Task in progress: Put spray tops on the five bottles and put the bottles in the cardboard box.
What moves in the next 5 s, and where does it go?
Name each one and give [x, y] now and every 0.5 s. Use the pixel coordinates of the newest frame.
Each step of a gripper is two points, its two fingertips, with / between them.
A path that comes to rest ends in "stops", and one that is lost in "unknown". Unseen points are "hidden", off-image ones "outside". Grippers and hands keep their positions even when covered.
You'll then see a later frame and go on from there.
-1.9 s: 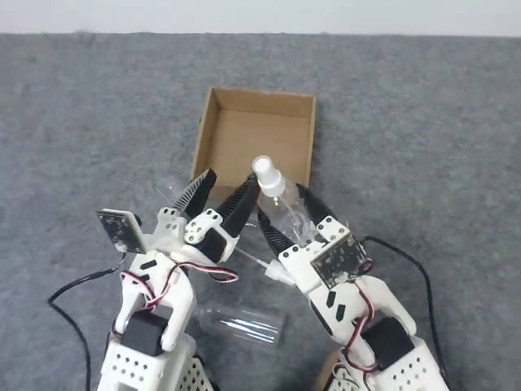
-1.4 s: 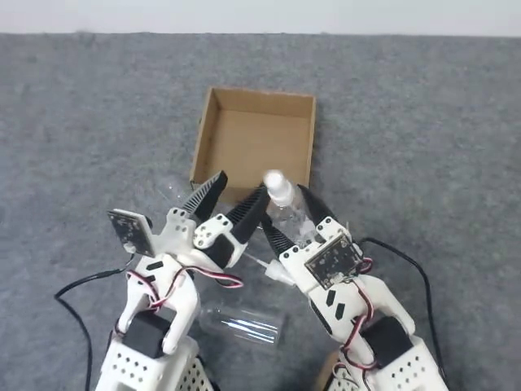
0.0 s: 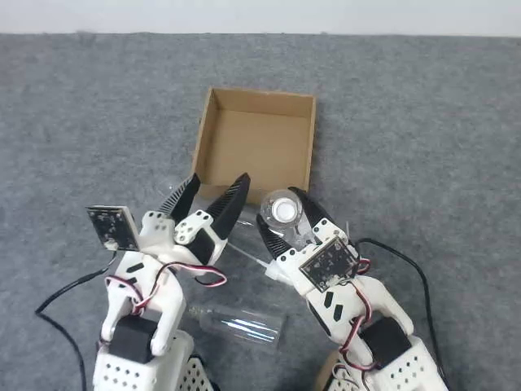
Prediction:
cardboard box: [255, 147] [255, 147] [255, 147] [255, 147] [255, 147] [255, 147] [256, 149] [258, 152] [259, 155] stops
left gripper: [196, 173]/[247, 173] [192, 174]/[244, 174] [186, 171]/[238, 168] [175, 167]/[225, 159] [168, 172]/[219, 167] [168, 176]/[218, 174] [171, 179]/[219, 181] [176, 183]/[221, 190] [178, 185]/[223, 191] [178, 186]/[225, 190] [169, 187]/[218, 187]

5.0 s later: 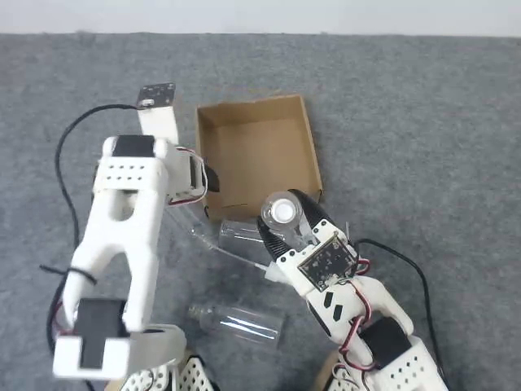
clear bottle with white spray top: [282, 211] [282, 211] [282, 211] [285, 209] [289, 204] [282, 182] [264, 153] [237, 129] [219, 111] [212, 104] [216, 110]
left gripper: [169, 187]/[218, 187] [150, 190]/[191, 186] [133, 193]/[164, 187] [131, 195]/[152, 189] [132, 195]/[151, 189] [132, 195]/[151, 188] [132, 194]/[151, 187] [127, 185]/[143, 179] [120, 175]/[134, 173] stops
right gripper: [258, 216]/[289, 189] [258, 216]/[289, 189] [258, 216]/[289, 189] [260, 214]/[291, 187] [263, 207]/[296, 180] [254, 186]/[290, 157] [239, 160]/[274, 130] [217, 137]/[254, 108] [202, 124]/[237, 100] [194, 118]/[231, 98] [198, 123]/[236, 106]

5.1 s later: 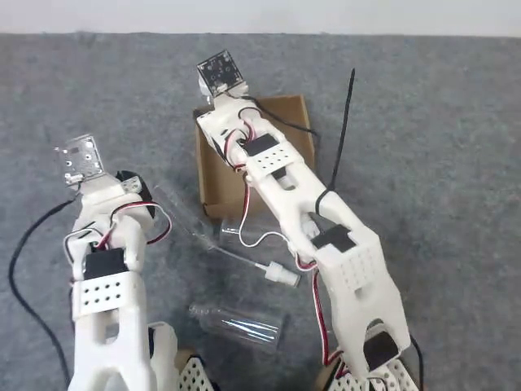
left gripper: [119, 173]/[133, 173] [119, 173]/[133, 173] [119, 173]/[133, 173] [119, 173]/[133, 173] [119, 173]/[133, 173] [119, 173]/[133, 173] [119, 174]/[132, 173] [118, 174]/[132, 173] [109, 176]/[122, 176] stops
right gripper: [199, 124]/[237, 108] [200, 125]/[237, 109] [201, 125]/[238, 110] [202, 127]/[239, 110] [204, 132]/[246, 113] [207, 138]/[251, 116] [209, 145]/[254, 122] [212, 151]/[256, 129] [216, 150]/[262, 128] [225, 152]/[272, 129] [247, 168]/[295, 147]

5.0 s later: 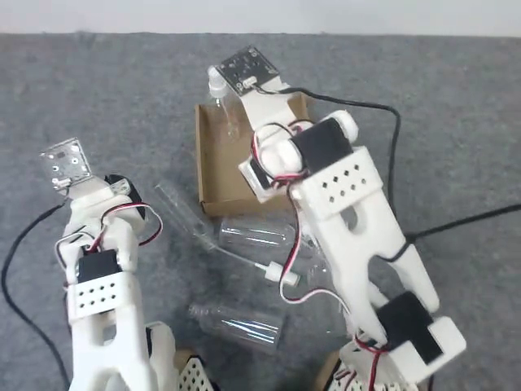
clear plastic bottle: [260, 236] [260, 236] [260, 236] [260, 236] [258, 236] [254, 236] [250, 235] stops
clear plastic bottle: [327, 298] [327, 298] [327, 298] [327, 298] [327, 298] hidden hidden hidden hidden hidden [339, 244]
right gripper: [247, 168]/[295, 147] [265, 200]/[314, 181] [286, 244]/[334, 229] [293, 269]/[339, 252] [298, 285]/[342, 269] [300, 290]/[342, 274] [301, 295]/[341, 279] [305, 282]/[344, 263] [308, 269]/[348, 248] [311, 261]/[352, 238] [313, 253]/[356, 227]

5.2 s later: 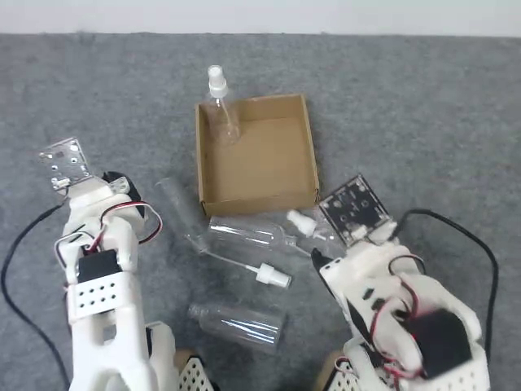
clear plastic bottle: [339, 244] [331, 215] [324, 187] [322, 168] [330, 164] [351, 164] [381, 167] [393, 167] [401, 166] [403, 165] [405, 166]
left gripper: [105, 174]/[118, 173] [105, 174]/[118, 173] [105, 174]/[118, 173] [106, 175]/[119, 173] [107, 177]/[120, 175] [117, 176]/[129, 175] [134, 175]/[144, 174] [171, 190]/[182, 192] [214, 210]/[226, 216] [236, 242]/[247, 255] [252, 257]/[261, 275]
right gripper: [314, 249]/[358, 222] [304, 219]/[349, 194] [294, 188]/[340, 166] [292, 167]/[338, 148] [301, 160]/[346, 145] [324, 156]/[369, 146] [357, 153]/[402, 150] [370, 152]/[415, 151] [378, 151]/[423, 152] stops

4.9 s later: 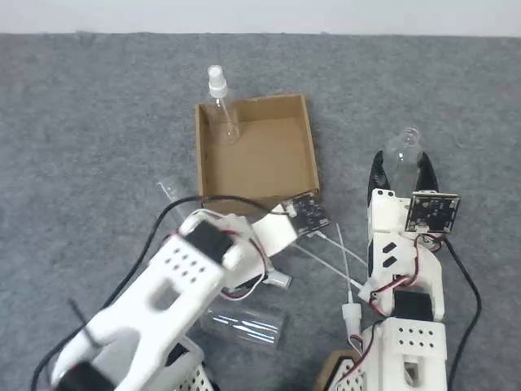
clear plastic bottle: [183, 210] [183, 210] [183, 210] [177, 215] [157, 226] [118, 242] [104, 245] stops
clear plastic bottle: [403, 165] [414, 168] [418, 169] [418, 169] [418, 169] [418, 169] [418, 169] [417, 168] [412, 168] [403, 167] [395, 166]
white spray top with tube: [254, 269] [254, 271] [254, 271] [252, 273] [249, 274] [246, 271] [242, 266] hidden hidden hidden [229, 195]
left gripper: [250, 257]/[260, 275] [260, 257]/[269, 279] [268, 261]/[276, 284] [270, 263]/[276, 282] [271, 264]/[277, 279] [271, 258]/[277, 271] [270, 246]/[278, 258] [273, 234]/[283, 243] [271, 218]/[284, 226] [244, 191]/[261, 193] [212, 165]/[234, 161]
right gripper: [379, 151]/[424, 152] [392, 151]/[437, 155] [396, 152]/[441, 156] [396, 152]/[441, 156] [396, 152]/[441, 156] [396, 152]/[441, 156] [396, 152]/[441, 156] [395, 151]/[441, 155] [390, 151]/[436, 154] [380, 151]/[425, 152] [372, 151]/[416, 151]

